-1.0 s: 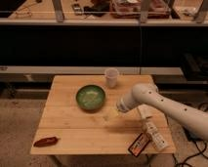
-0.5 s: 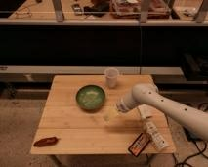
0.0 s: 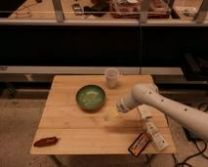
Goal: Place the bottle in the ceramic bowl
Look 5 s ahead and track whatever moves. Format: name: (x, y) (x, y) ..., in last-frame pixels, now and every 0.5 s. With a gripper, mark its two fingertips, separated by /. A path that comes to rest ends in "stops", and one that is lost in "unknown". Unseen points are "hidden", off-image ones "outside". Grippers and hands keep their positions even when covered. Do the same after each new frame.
clear plastic bottle: (155, 135) (155, 135) (155, 135) (155, 135) (155, 135) (155, 135) (155, 135) (155, 135) (155, 135) (153, 134) (151, 131)
orange and black box: (139, 145) (139, 145) (139, 145) (139, 145) (139, 145) (139, 145) (139, 145) (139, 145) (139, 145) (136, 141) (135, 141)
robot's right gripper: (117, 106)/(105, 118) (117, 106)/(105, 118) (117, 106)/(105, 118) (117, 106)/(105, 118) (146, 107)/(130, 118) (159, 117)/(140, 126) (163, 120)/(144, 130) (161, 122)/(143, 132) (160, 122)/(143, 132) (150, 124)/(143, 129) (145, 124)/(144, 124)

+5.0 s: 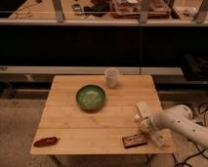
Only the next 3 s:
clear plastic bottle: (151, 131) (146, 114) (128, 92) (110, 85) (98, 88) (93, 93) (92, 94)
robot's right gripper: (145, 124)/(144, 124) (139, 108)/(138, 109) (123, 86)/(123, 86) (101, 79)/(101, 80) (91, 84)/(88, 87) (89, 86)/(80, 97) (91, 84)/(81, 98)

